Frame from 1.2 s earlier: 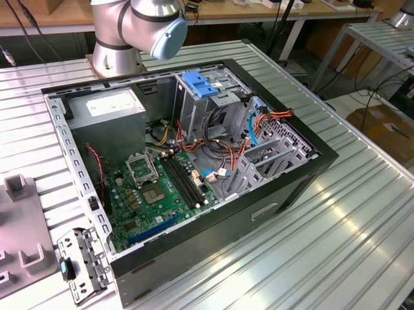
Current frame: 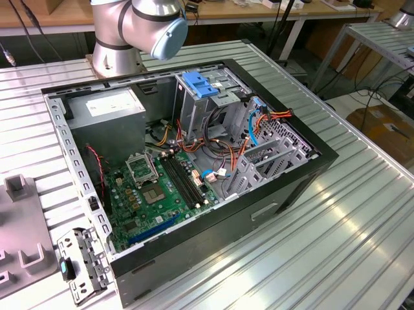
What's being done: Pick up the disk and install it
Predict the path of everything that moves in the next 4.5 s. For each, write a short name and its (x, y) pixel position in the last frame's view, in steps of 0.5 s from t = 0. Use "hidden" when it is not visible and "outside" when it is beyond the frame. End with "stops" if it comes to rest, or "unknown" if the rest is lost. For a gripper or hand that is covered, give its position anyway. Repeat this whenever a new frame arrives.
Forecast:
hard disk in blue caddy: hidden hidden hidden hidden hidden hidden (1, 86) (3, 80) (4, 75) (5, 72)

